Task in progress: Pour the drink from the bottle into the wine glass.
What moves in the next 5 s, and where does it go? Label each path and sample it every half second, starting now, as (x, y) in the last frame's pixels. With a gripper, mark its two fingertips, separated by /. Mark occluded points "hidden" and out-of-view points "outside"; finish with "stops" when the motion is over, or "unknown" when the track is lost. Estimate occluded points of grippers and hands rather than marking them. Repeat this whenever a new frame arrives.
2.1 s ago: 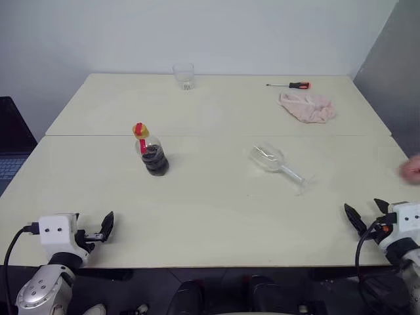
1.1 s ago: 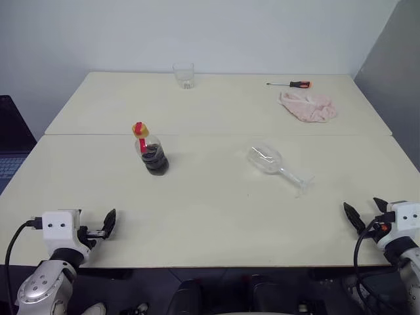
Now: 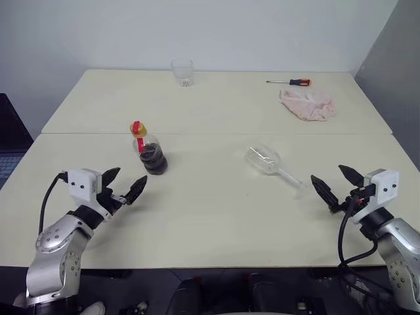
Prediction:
dark drink bottle with yellow cap: (150, 150) (150, 150) (150, 149) (151, 148) (152, 146) (152, 145) (154, 144) (160, 146) (174, 147) (189, 150) (205, 152)
left gripper: (120, 168)/(147, 175) (129, 162)/(154, 173) (136, 158)/(161, 170) (141, 152)/(166, 165) (144, 145)/(171, 157) (148, 140)/(174, 150) (152, 137)/(177, 147) (159, 138)/(180, 147) (174, 139)/(192, 148) (193, 143)/(207, 153) (211, 147)/(222, 159)
right gripper: (311, 175)/(339, 165) (283, 190)/(302, 171) (274, 191)/(291, 169) (269, 191)/(285, 167) (266, 190)/(282, 166) (266, 189)/(283, 165) (265, 188)/(282, 163) (264, 177)/(282, 153) (257, 157)/(277, 135) (242, 146)/(261, 124) (227, 135)/(246, 113)

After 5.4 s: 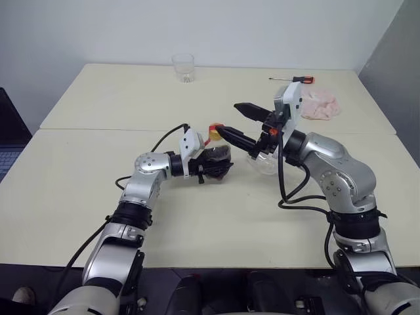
dark drink bottle with yellow cap: (217, 154) (223, 151) (225, 148) (226, 146) (227, 147) (226, 163) (225, 175) (225, 171) (226, 168) (212, 157) (218, 148)
left gripper: (226, 150)/(234, 163) (234, 148)/(240, 162) (236, 146)/(243, 159) (236, 144)/(243, 157) (237, 144)/(245, 157) (239, 160)/(246, 176) (241, 173)/(248, 190) (241, 169)/(249, 186) (241, 166)/(249, 182) (224, 153)/(234, 167) (228, 143)/(239, 156)
right gripper: (215, 127)/(234, 105) (209, 128)/(227, 107) (203, 125)/(221, 105) (208, 117)/(215, 109) (208, 120)/(215, 110) (206, 141)/(206, 127) (204, 160)/(199, 141) (204, 168)/(199, 137) (202, 167)/(199, 131) (211, 142)/(212, 110) (199, 126)/(213, 98)

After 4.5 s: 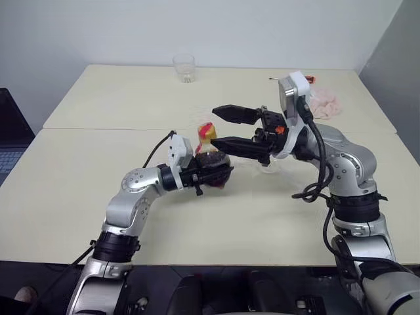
dark drink bottle with yellow cap: (212, 157) (218, 148) (219, 147) (220, 147) (220, 146) (224, 162) (226, 180) (222, 166) (218, 161) (214, 154) (219, 151)
left gripper: (224, 153)/(234, 167) (228, 143)/(239, 156) (230, 143)/(240, 156) (231, 143)/(241, 156) (231, 142)/(241, 155) (237, 157)/(247, 172) (243, 175)/(251, 193) (238, 163)/(249, 180) (233, 158)/(244, 173) (225, 148)/(236, 162) (229, 147)/(241, 160)
right gripper: (211, 142)/(212, 110) (199, 126)/(213, 98) (194, 125)/(209, 97) (192, 121)/(205, 98) (194, 116)/(199, 105) (193, 135)/(194, 120) (201, 157)/(196, 139) (203, 171)/(196, 131) (199, 157)/(200, 120) (198, 137)/(208, 107) (189, 128)/(204, 100)

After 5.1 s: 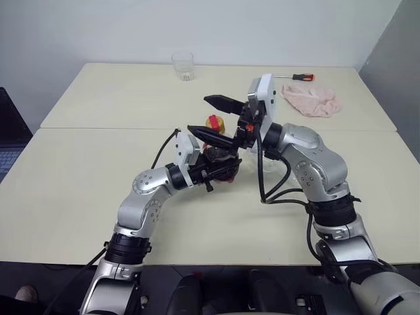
dark drink bottle with yellow cap: (220, 151) (219, 153) (218, 154) (217, 157) (216, 157) (215, 154) (214, 154) (213, 155) (213, 155) stops
left gripper: (230, 146)/(242, 160) (230, 148)/(241, 162) (229, 150)/(240, 164) (226, 153)/(237, 167) (225, 152)/(235, 167) (224, 150)/(234, 163) (224, 150)/(234, 164) (222, 150)/(232, 165) (222, 150)/(232, 165) stops
right gripper: (188, 127)/(203, 98) (188, 126)/(203, 98) (190, 127)/(205, 99) (194, 129)/(209, 101) (199, 130)/(214, 103) (200, 127)/(216, 106) (203, 122)/(218, 100) (211, 125)/(225, 100) (225, 126)/(237, 104) (231, 128)/(241, 107) (209, 132)/(221, 105)

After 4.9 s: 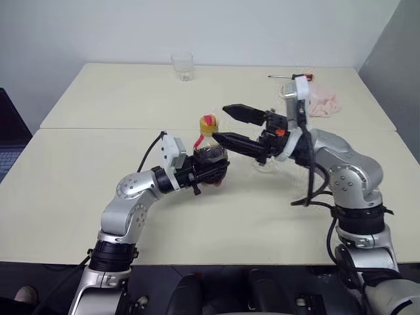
right gripper: (212, 135)/(222, 108) (199, 118)/(215, 93) (204, 121)/(218, 95) (211, 124)/(224, 97) (223, 127)/(236, 102) (230, 130)/(242, 106) (228, 134)/(236, 110) (210, 131)/(221, 106) (199, 129)/(211, 102) (197, 127)/(206, 107) (195, 130)/(203, 111)

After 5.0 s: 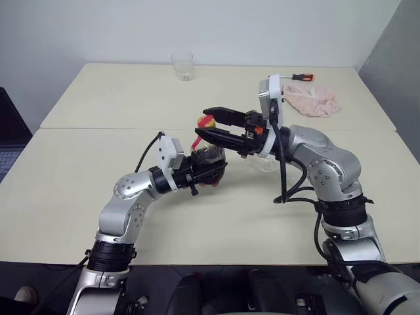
left gripper: (218, 149)/(228, 163) (217, 150)/(227, 164) (219, 151)/(229, 166) stops
right gripper: (195, 130)/(203, 112) (197, 126)/(202, 114) (200, 128)/(204, 117) (203, 137)/(204, 123) (199, 146)/(200, 122) (197, 142)/(200, 116) (194, 132)/(201, 108) (200, 129)/(207, 106) (204, 132)/(210, 108) (208, 135)/(214, 112) (209, 135)/(215, 112)

